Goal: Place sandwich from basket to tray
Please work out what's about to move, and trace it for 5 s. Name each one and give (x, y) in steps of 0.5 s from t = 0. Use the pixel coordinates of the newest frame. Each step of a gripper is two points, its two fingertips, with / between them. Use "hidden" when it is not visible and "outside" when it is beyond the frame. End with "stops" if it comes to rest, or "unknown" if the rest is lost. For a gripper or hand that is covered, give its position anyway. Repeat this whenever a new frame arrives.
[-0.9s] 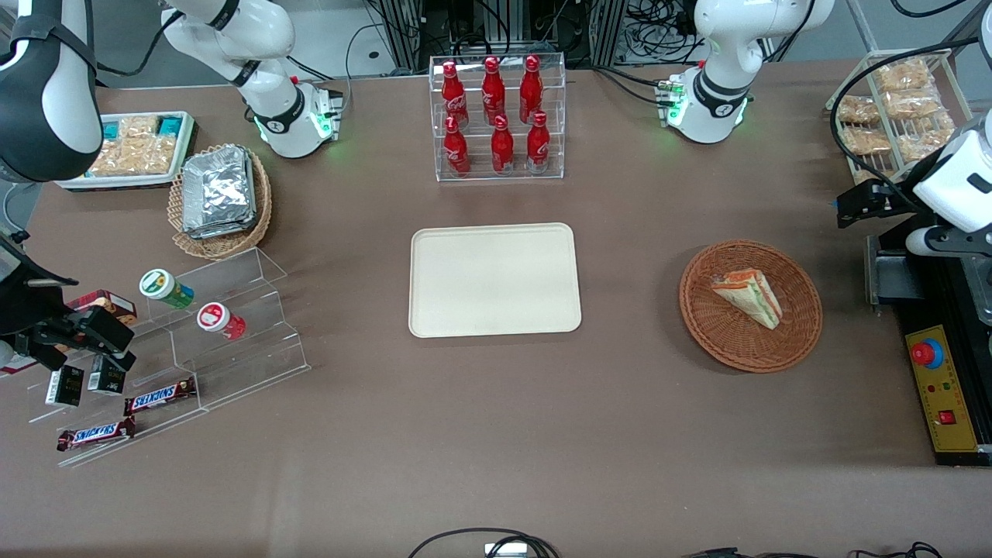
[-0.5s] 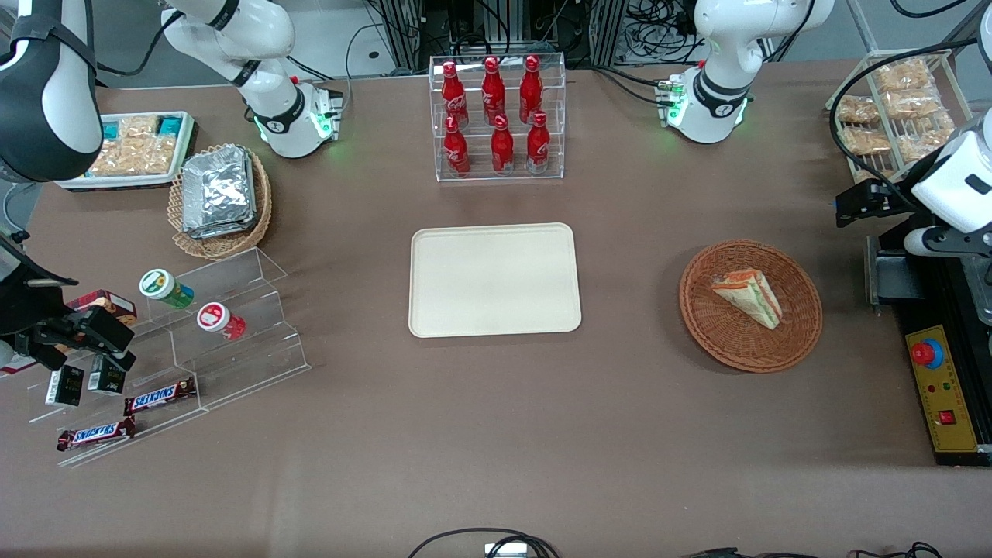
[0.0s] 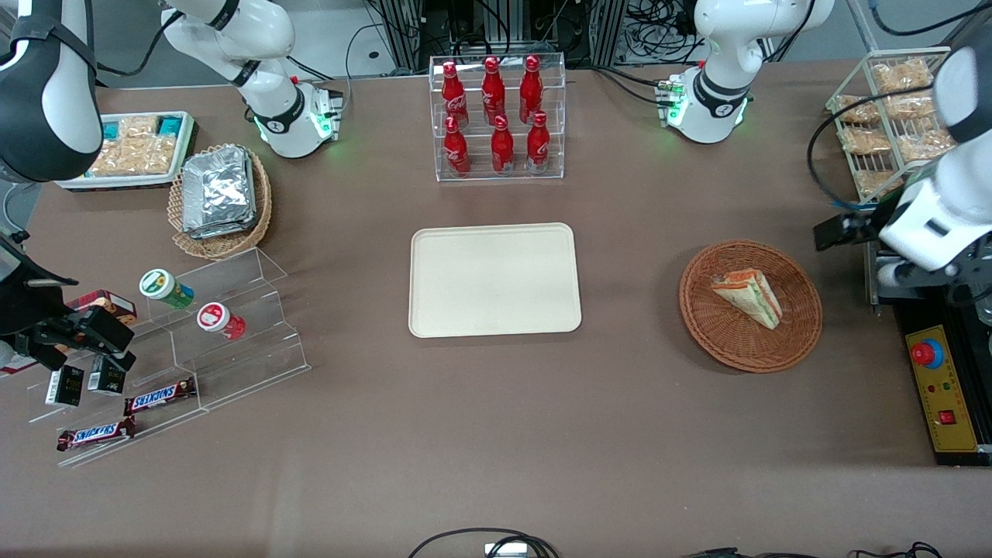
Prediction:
wrapped triangular sandwich: (750, 296) (750, 296) (750, 296) (750, 296) (750, 296) (750, 296) (765, 292) (727, 288) (657, 284) (597, 275) (555, 259)
gripper: (820, 246)/(880, 242) (784, 278)/(831, 262) (761, 287)/(798, 264) (749, 294)/(779, 270) (737, 302)/(763, 277) (739, 299)/(753, 285) (757, 290)/(764, 283) (738, 282)/(746, 277) (642, 265)/(652, 263) (586, 259)/(596, 259) (547, 245)/(556, 246)

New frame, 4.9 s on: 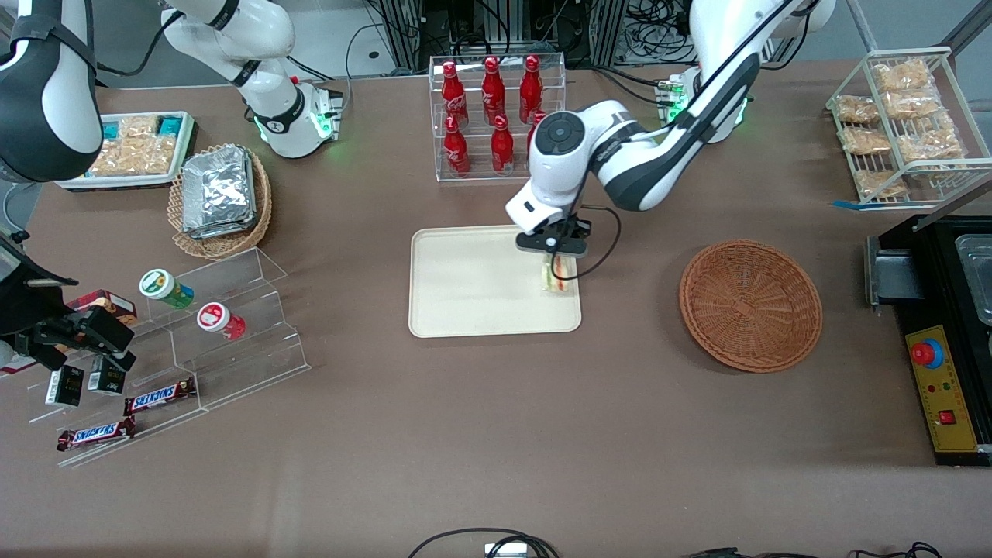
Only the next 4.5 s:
gripper: (551, 246)/(560, 247) (541, 248)/(549, 250) (539, 250)/(547, 251) (529, 249)/(557, 253) (527, 267)/(568, 268) (568, 300)/(613, 288) (618, 314)/(664, 292) (675, 303)/(727, 284) (780, 255)/(841, 245) (818, 213)/(884, 216)

